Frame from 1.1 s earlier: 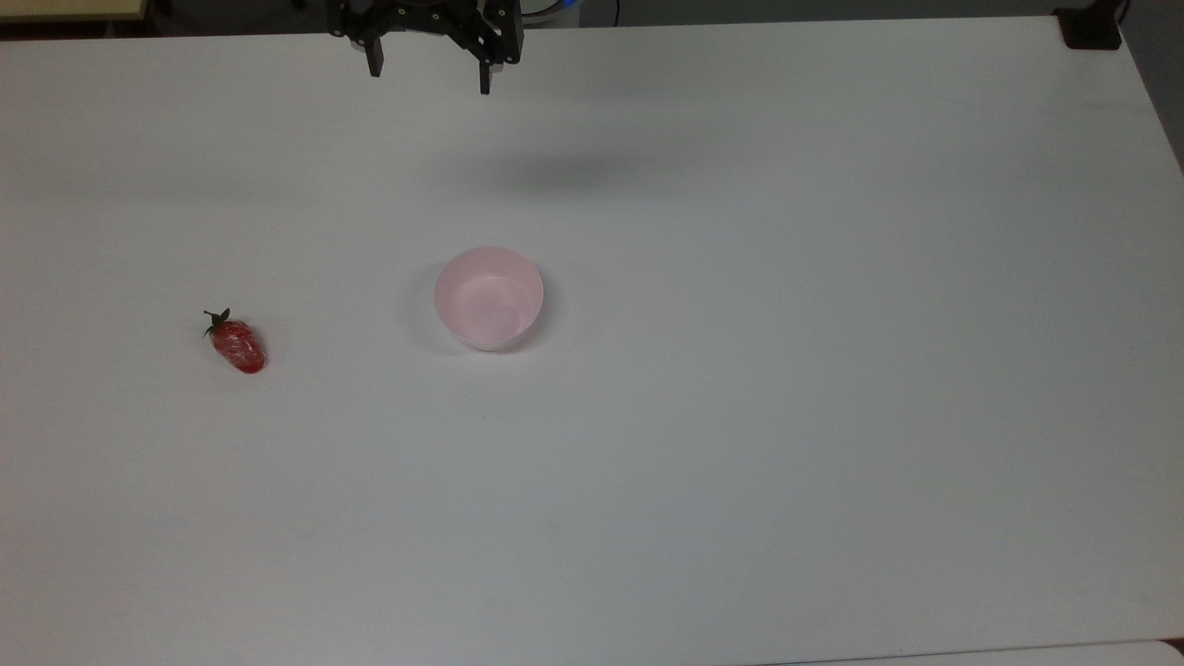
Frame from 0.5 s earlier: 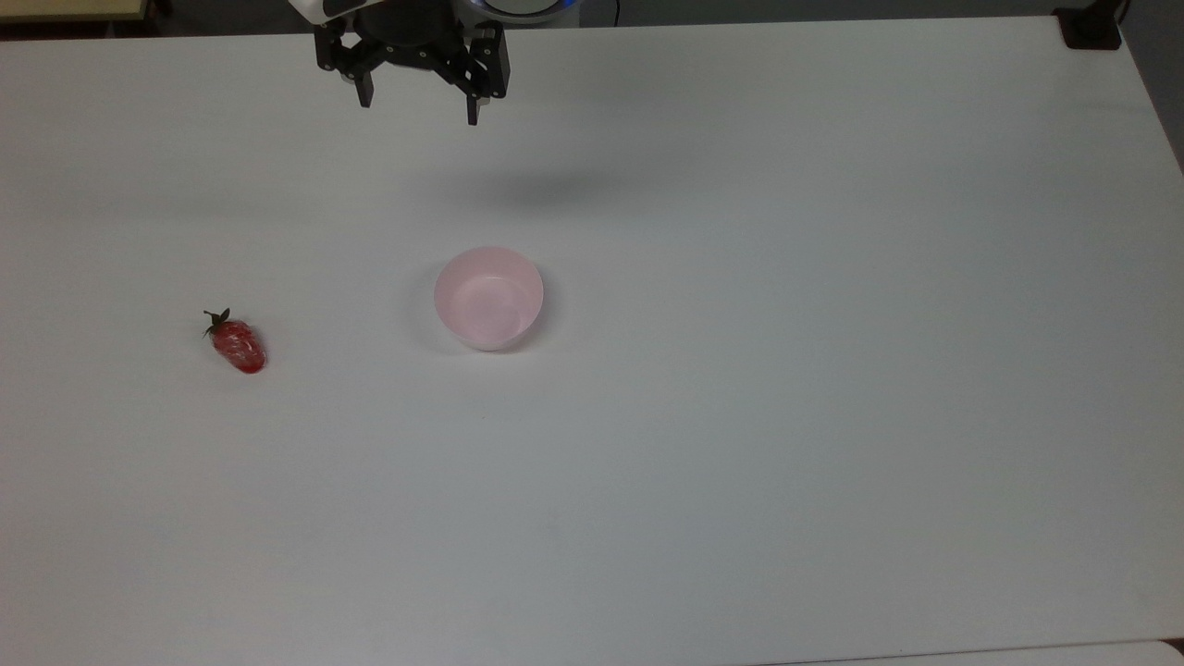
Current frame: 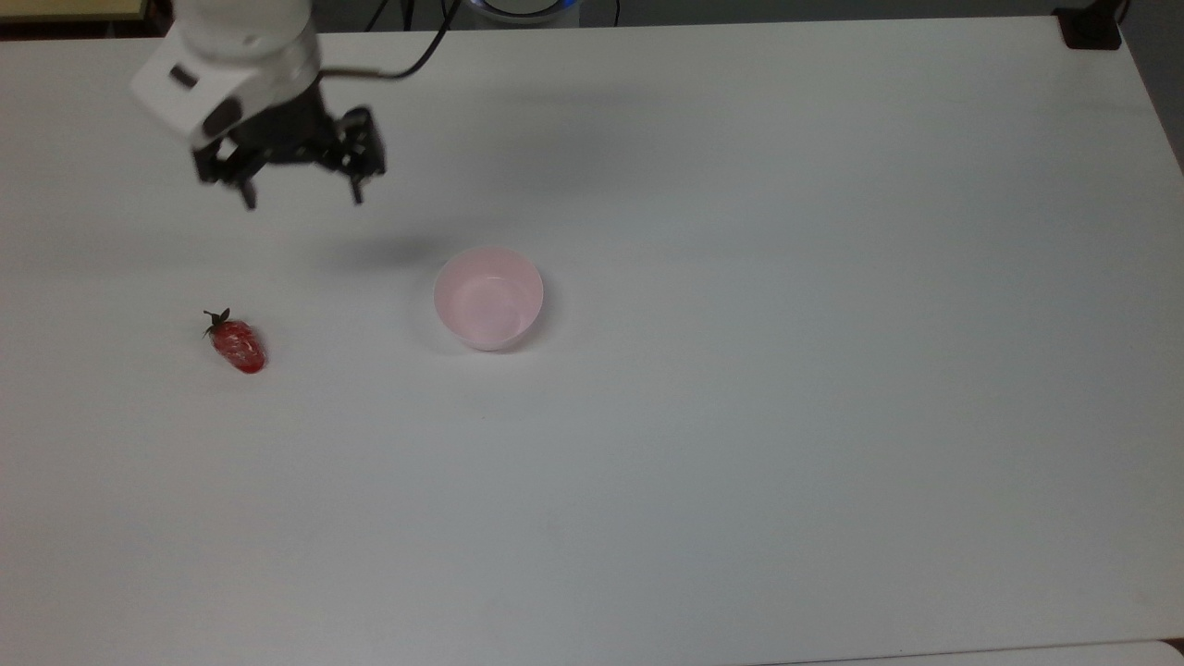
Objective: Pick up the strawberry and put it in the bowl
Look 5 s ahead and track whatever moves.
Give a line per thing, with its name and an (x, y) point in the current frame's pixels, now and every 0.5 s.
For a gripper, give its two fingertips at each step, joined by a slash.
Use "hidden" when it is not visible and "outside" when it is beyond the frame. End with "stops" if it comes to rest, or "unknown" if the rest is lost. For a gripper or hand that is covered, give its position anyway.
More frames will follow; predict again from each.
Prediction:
red strawberry: (235, 342) (235, 342) (235, 344) (232, 346) (227, 341) (228, 337) (226, 339) (226, 362) stops
gripper: (259, 198)/(356, 193) (213, 307)/(295, 304) (204, 357)/(273, 349) (212, 361)/(257, 356) (205, 347)/(247, 342) (172, 328)/(256, 322) (199, 332)/(242, 327) (206, 333)/(242, 329) (192, 335)/(249, 330) (190, 346)/(277, 344) (186, 356)/(270, 363)

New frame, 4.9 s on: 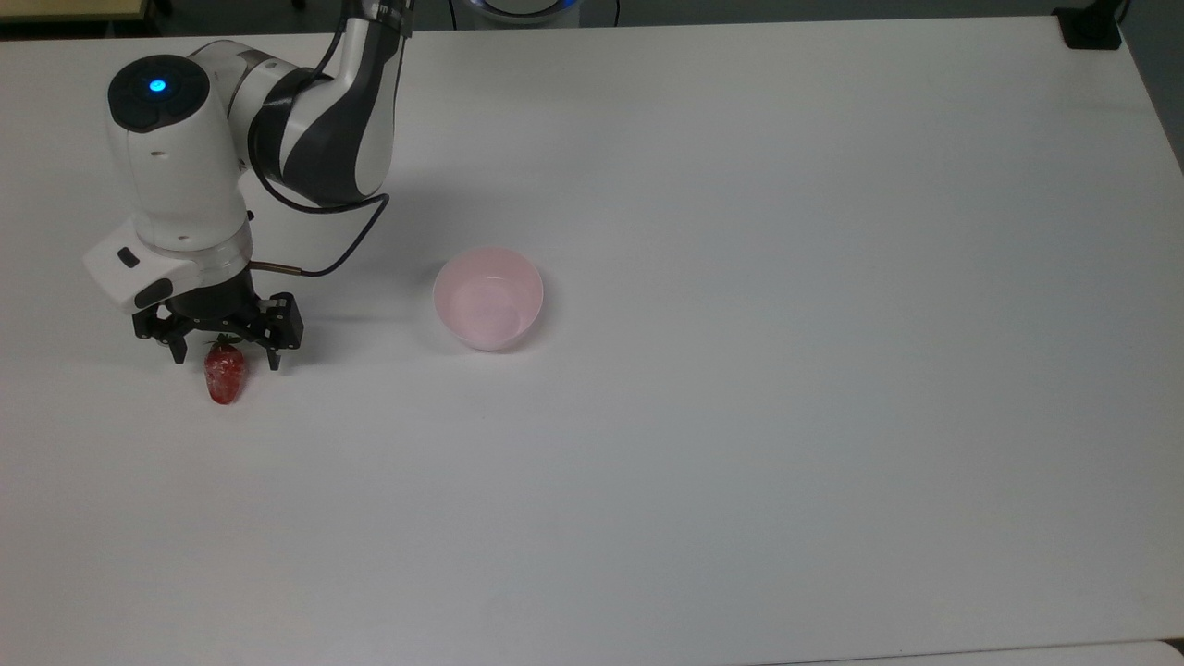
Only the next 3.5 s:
red strawberry: (226, 370) (226, 370) (217, 373) (271, 360) (422, 331) (512, 307) (505, 293) (505, 292)
gripper: (186, 357)/(272, 363) (194, 371)/(254, 377) (203, 377)/(239, 381) (197, 373)/(236, 377) (448, 340)/(488, 334) (481, 321)/(535, 311) (396, 179)/(491, 185) unknown

